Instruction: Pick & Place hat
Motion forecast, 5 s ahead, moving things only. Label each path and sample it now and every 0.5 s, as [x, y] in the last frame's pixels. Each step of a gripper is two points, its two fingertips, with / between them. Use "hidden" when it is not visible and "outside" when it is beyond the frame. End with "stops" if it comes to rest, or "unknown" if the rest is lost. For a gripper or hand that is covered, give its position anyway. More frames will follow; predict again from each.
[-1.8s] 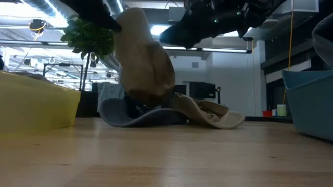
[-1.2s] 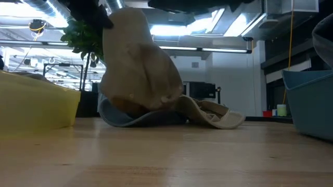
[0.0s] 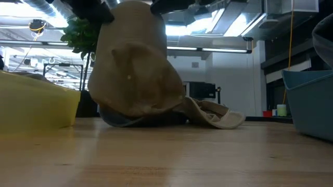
tan baseball cap: [135, 63] [145, 75] [159, 61] [171, 49] [172, 46] [168, 38] [164, 41] [163, 33] [160, 27] [158, 26] [154, 28]
robot's left gripper: [115, 22]/[113, 19] [127, 19]/[120, 10] [131, 1]/outside [129, 2]/[128, 2] [126, 15]/[123, 15] [131, 33]/[134, 28] [130, 45]/[137, 37] [135, 45]/[142, 33] [137, 38]/[142, 27] [143, 23]/[143, 21] outside
robot's right gripper: [152, 13]/[151, 13] [167, 31]/[166, 32] [177, 15]/[177, 16] [187, 6]/[187, 6] [199, 2]/[199, 3] [196, 1]/[197, 2] [188, 7]/[188, 7] outside outside outside [190, 15]/[190, 15]

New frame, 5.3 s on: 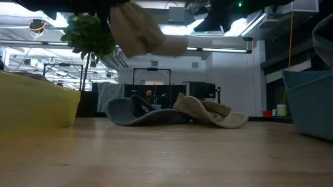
tan baseball cap: [145, 31] [129, 42] [116, 36] [127, 34] [139, 31] [138, 35] [137, 38] [140, 40] [151, 39] [161, 38] [160, 39]
robot's left gripper: [129, 1]/[129, 0] [130, 8]/[130, 6] [129, 8]/[129, 7] [138, 5]/[137, 4] outside outside outside [138, 4]/outside [139, 26]/[138, 20] [136, 20]/[140, 19] [145, 17]/[151, 18]
robot's right gripper: [193, 30]/[195, 31] [186, 21]/[187, 26] [162, 24]/[163, 31] [152, 12]/[151, 20] [151, 8]/[150, 17] [151, 1]/[150, 10] [138, 12]/[138, 13] [152, 26]/[152, 26] [170, 37]/[170, 37] [170, 24]/[171, 24] [167, 31]/[168, 31]

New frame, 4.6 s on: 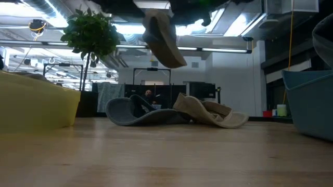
tan baseball cap: [163, 37] [160, 39] [157, 41] [153, 41] [149, 37] [141, 38] [129, 34] [102, 18] [56, 13] [29, 29] [24, 39]
robot's left gripper: [140, 15]/[144, 15] [142, 21]/[148, 22] [144, 24]/[150, 26] [141, 17]/[148, 18] [146, 21]/[154, 17] [149, 18]/[151, 18] [137, 18]/[137, 18] outside outside outside outside
robot's right gripper: [170, 23]/[170, 23] [164, 29]/[164, 29] [152, 17]/[152, 17] [156, 24]/[156, 24] [151, 15]/[151, 15] [150, 16]/[151, 17] [150, 19]/[152, 21] [167, 22]/[168, 28] [188, 33]/[186, 37] [189, 28]/[186, 33] [183, 22]/[181, 28]

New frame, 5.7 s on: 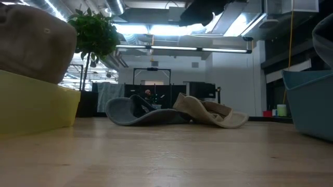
tan baseball cap: [26, 47] [27, 52] [28, 57] [29, 58] [29, 59] [20, 69] [25, 63] stops
robot's left gripper: [2, 22]/outside [14, 42]/outside [19, 21]/outside outside [50, 25]/[41, 18] [8, 67]/[7, 66] [52, 8]/[51, 7] [104, 13]/[100, 5] [142, 57]/[144, 54] [158, 67]/[159, 67] [168, 68]/[170, 68]
robot's right gripper: [182, 20]/[179, 26] [178, 15]/[176, 21] [176, 17]/[175, 22] [176, 17]/[175, 23] [176, 17]/[175, 23] [177, 20]/[177, 26] [178, 31]/[176, 34] [198, 59]/[194, 62] [216, 60]/[212, 62] [211, 60]/[210, 62] [212, 60]/[211, 63]

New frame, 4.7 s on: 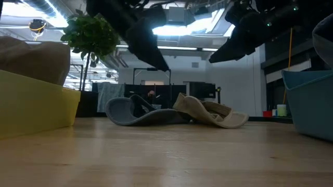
gray baseball cap: [147, 111] [147, 111] [147, 111] [147, 111] [147, 111] [148, 105] [154, 90] [163, 59] [170, 31] [173, 30] [181, 21]
beige baseball cap: [210, 111] [210, 111] [210, 111] [210, 111] [210, 111] [212, 110] [217, 106] [215, 109] [212, 113] stops
robot's left gripper: [166, 70]/[167, 69] [170, 66]/[174, 67] [165, 84]/[170, 87] [165, 94]/[171, 98] [161, 109]/[168, 114] [157, 111]/[158, 113] [151, 77]/[152, 77] [146, 14]/[146, 14] outside outside outside
robot's right gripper: [211, 59]/[210, 62] [215, 63]/[213, 67] [219, 69]/[217, 72] [216, 66]/[214, 68] [215, 63]/[212, 66] [215, 64]/[213, 66] [215, 64]/[213, 66] [210, 54]/[207, 57] [197, 24]/[197, 28] [199, 8]/[196, 14] [195, 23]/[198, 26]

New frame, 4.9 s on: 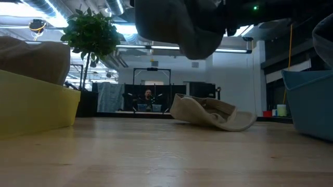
gray baseball cap: [181, 22] [184, 16] [186, 12] [183, 15] [180, 18] [210, 31] [236, 36] [239, 40] [225, 53] [216, 49] [209, 41]
robot's left gripper: outside outside outside outside outside outside outside [195, 21]/[196, 19] [208, 9]/[212, 5] [202, 26]/[206, 21] [204, 32]/[208, 30]
robot's right gripper: [195, 23]/[197, 27] [195, 22]/[196, 26] [196, 27]/[197, 30] [196, 27]/[196, 27] [214, 8]/[212, 9] outside outside [217, 5]/[215, 7] [212, 12]/[211, 14] [209, 4]/[208, 6] outside

